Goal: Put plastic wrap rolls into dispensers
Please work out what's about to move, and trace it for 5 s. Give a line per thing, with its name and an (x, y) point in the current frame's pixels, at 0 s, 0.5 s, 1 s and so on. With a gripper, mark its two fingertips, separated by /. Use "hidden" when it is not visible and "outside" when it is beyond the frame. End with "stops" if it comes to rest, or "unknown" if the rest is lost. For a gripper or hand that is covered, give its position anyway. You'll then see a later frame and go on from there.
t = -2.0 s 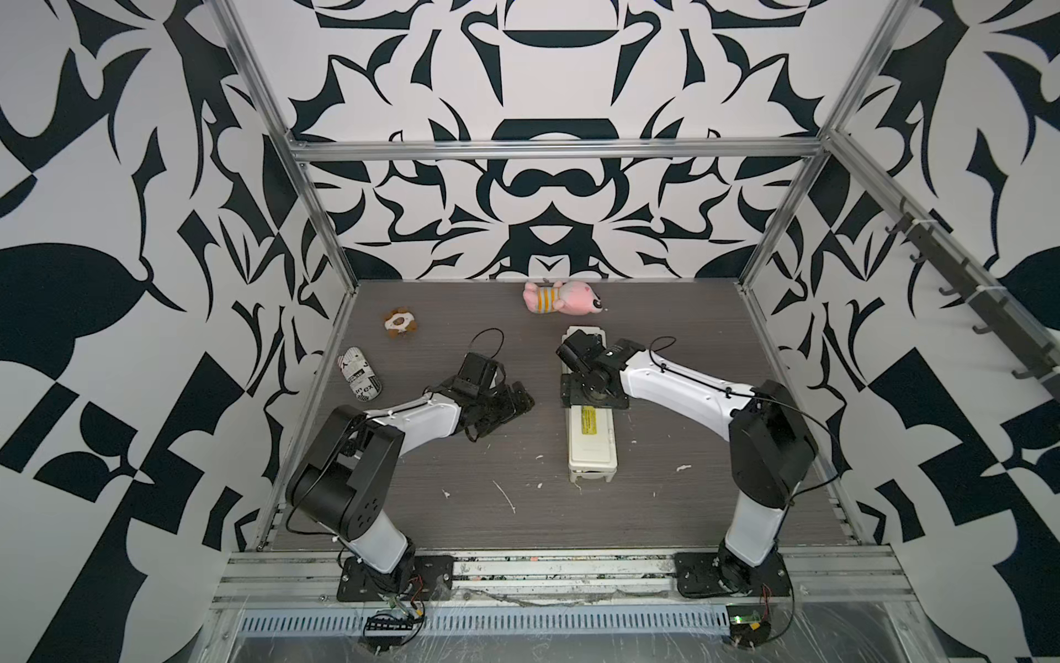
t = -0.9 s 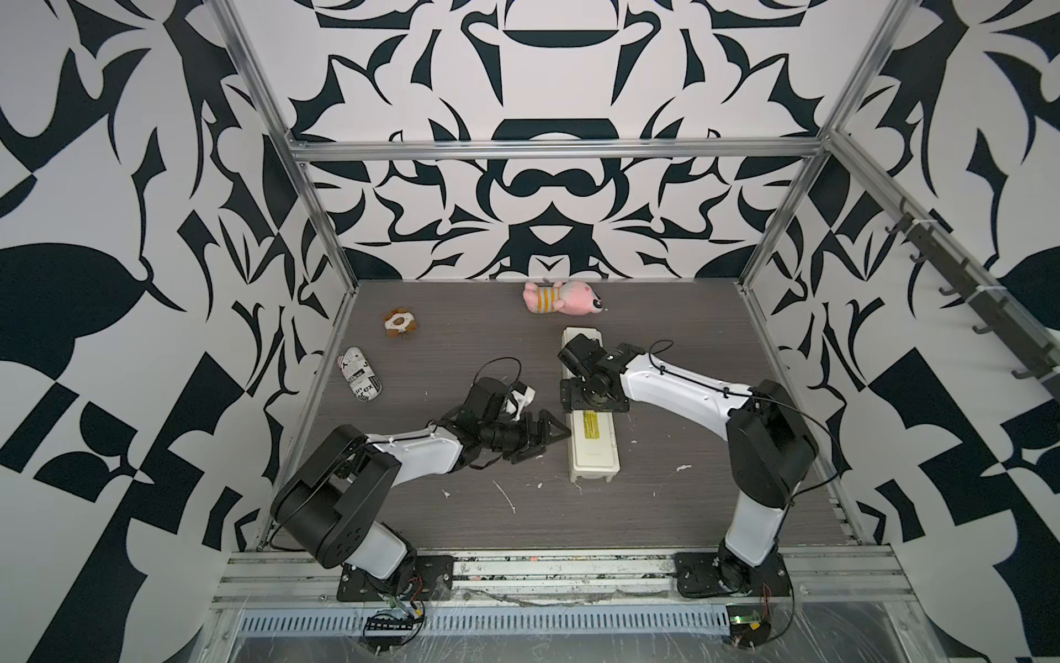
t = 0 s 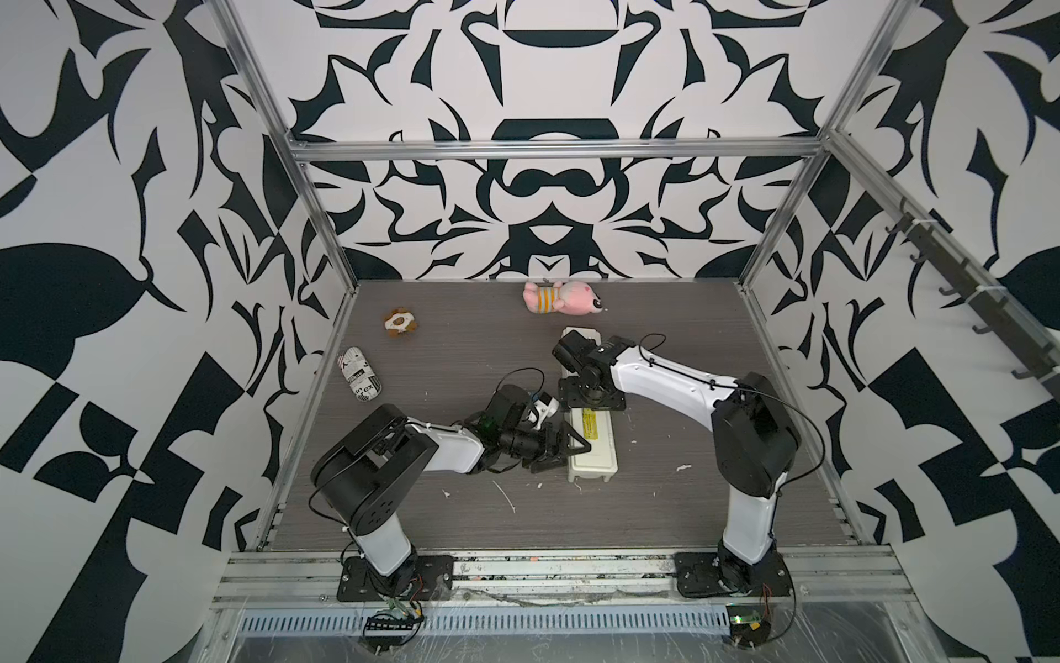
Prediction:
left gripper: (591, 448)/(573, 431) (587, 445)/(572, 431) (585, 443)/(572, 430) (589, 439)/(575, 425) (594, 434)/(579, 419) (598, 432)/(583, 415) (600, 431)/(585, 412) (601, 431)/(585, 410) (601, 431)/(585, 409) (590, 423)/(573, 401) (576, 390)/(559, 371)
right gripper: (560, 406)/(560, 380) (560, 408)/(559, 383) (561, 412)/(560, 387) (561, 414)/(561, 390) (563, 412)/(562, 386) (568, 397)/(567, 371) (572, 388)/(571, 361) (578, 368)/(580, 343) (582, 349)/(587, 326) stops

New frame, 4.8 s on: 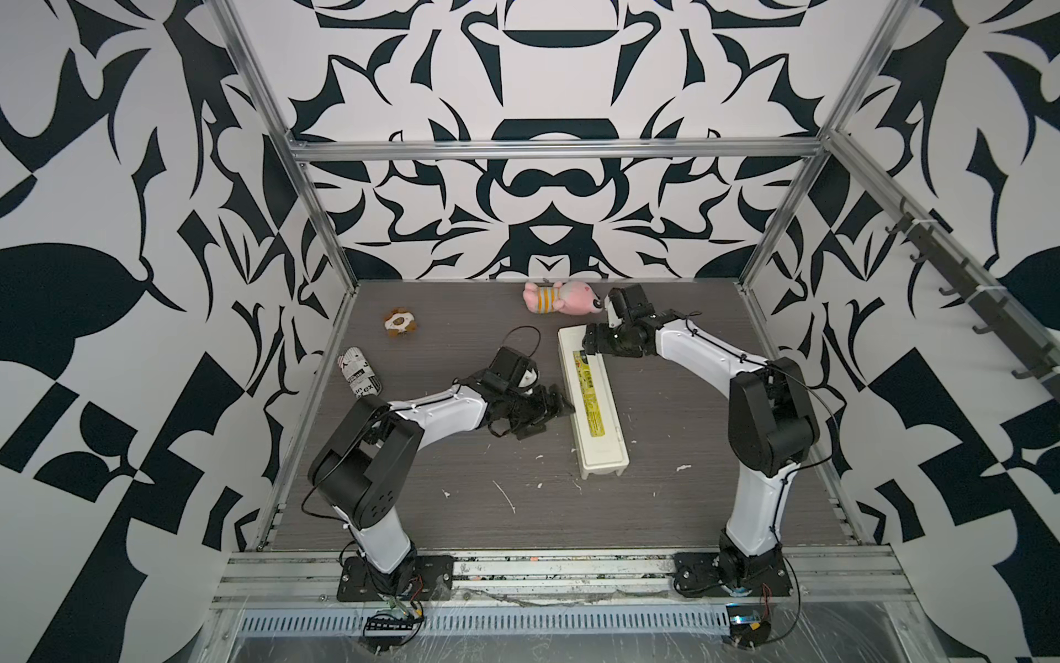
left gripper: (573, 411)/(556, 390) (580, 358)/(562, 343) (573, 346)/(560, 333) (575, 346)/(560, 333) (575, 346)/(560, 333) (577, 344)/(562, 331) (579, 344)/(564, 330) (583, 346)/(568, 333) (584, 347)/(569, 333) (592, 347)/(576, 333) (600, 349)/(585, 334)
right gripper: (585, 353)/(588, 328) (585, 352)/(589, 328) (589, 351)/(597, 328) (605, 346)/(613, 325) (599, 338)/(609, 319) (598, 339)/(609, 321) (597, 342)/(611, 325) (605, 358)/(620, 341) (606, 375)/(623, 359) (605, 369)/(622, 353) (618, 366)/(636, 355)

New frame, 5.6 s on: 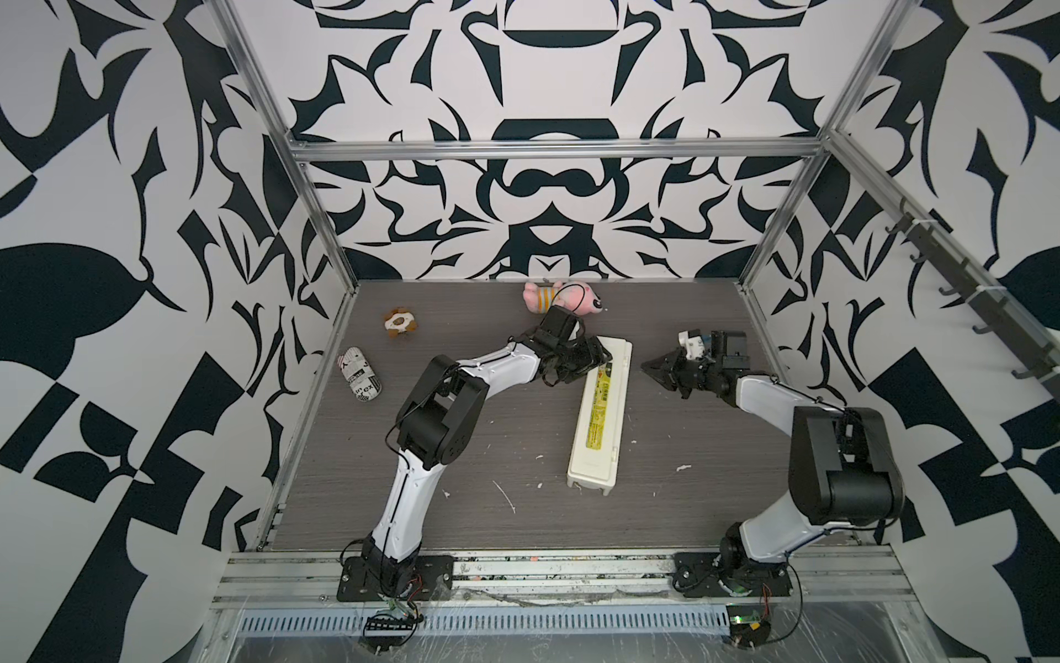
left gripper: (611, 358)/(596, 340) (611, 361)/(596, 341) (609, 364)/(594, 345) (605, 369)/(589, 352) (600, 371)/(582, 356) (582, 364)/(561, 350) (550, 357)/(526, 344) (522, 367)/(500, 354) (526, 376)/(502, 361) (574, 399)/(553, 380) (579, 398)/(557, 378)
right gripper: (643, 366)/(661, 358) (626, 390)/(643, 378) (624, 366)/(640, 355) (619, 355)/(635, 345) (610, 361)/(625, 346) (599, 364)/(612, 344) (589, 358)/(599, 337) (574, 366)/(572, 338) (572, 380)/(567, 352) (576, 380)/(571, 350) (581, 380)/(577, 352)

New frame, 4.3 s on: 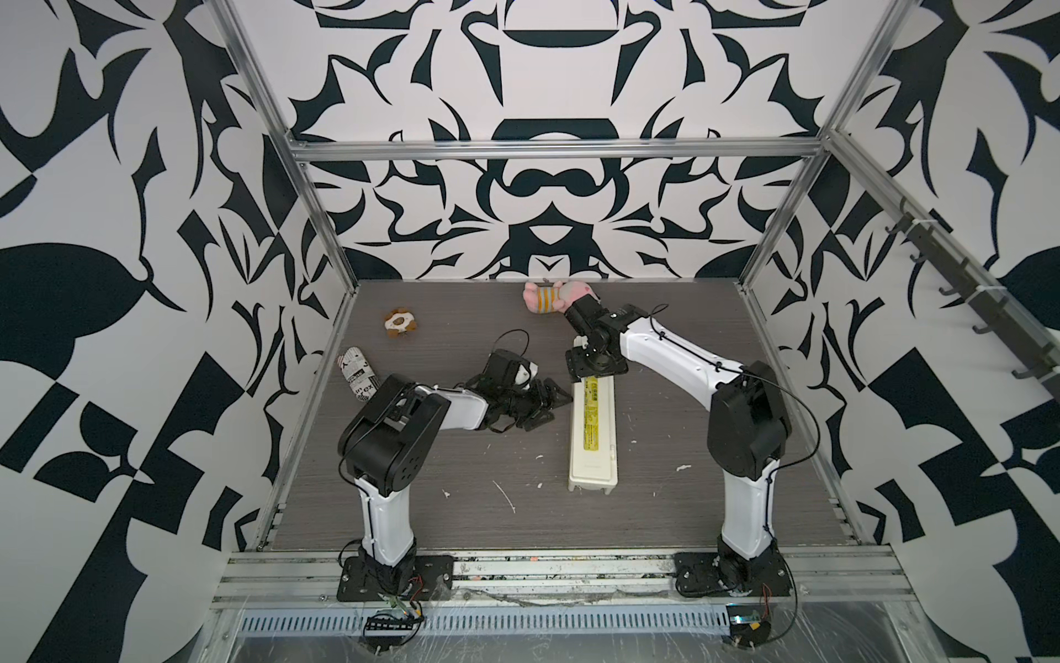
cream plastic wrap dispenser with yellow label: (593, 413) (600, 414) (600, 414) (601, 414) (603, 414) (606, 414) (609, 417) stops
left gripper: (571, 399)/(552, 381) (578, 398)/(556, 378) (580, 398)/(558, 378) (581, 398)/(561, 378) (582, 398)/(563, 378) (584, 399)/(566, 379) (587, 402)/(568, 381) (589, 403)/(569, 381) (591, 405)/(574, 384) (594, 402)/(580, 382) (611, 394)/(601, 371)
right gripper: (573, 381)/(568, 351) (581, 376)/(576, 348) (581, 388)/(578, 360) (583, 390)/(582, 361) (584, 389)/(586, 360) (586, 385)/(590, 358) (588, 387)/(590, 359) (588, 391)/(588, 361) (591, 387)/(589, 357) (597, 380)/(598, 350) (628, 381)/(629, 350)

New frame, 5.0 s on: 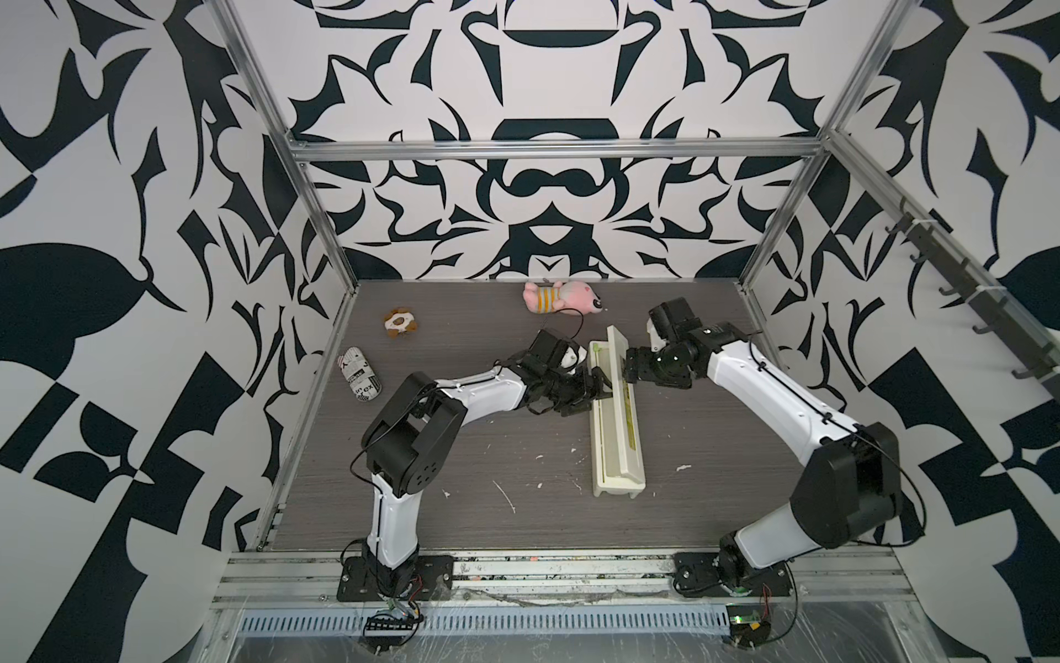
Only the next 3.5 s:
cream plastic wrap dispenser with yellow label: (616, 414) (631, 416) (637, 416) (650, 417) (653, 418) (650, 418) (642, 418) (638, 418)
left gripper: (611, 394)/(601, 371) (628, 403)/(619, 378) (639, 394)/(629, 368) (660, 382)/(651, 357) (627, 378)/(617, 352) (528, 375)/(518, 352) (461, 395)/(452, 374) (421, 408)/(412, 388)
right gripper: (628, 381)/(629, 350) (644, 385)/(650, 355) (646, 401)/(650, 370) (659, 403)/(664, 372) (672, 395)/(678, 365) (691, 386)/(695, 360) (682, 400)/(682, 379) (677, 409)/(674, 390)

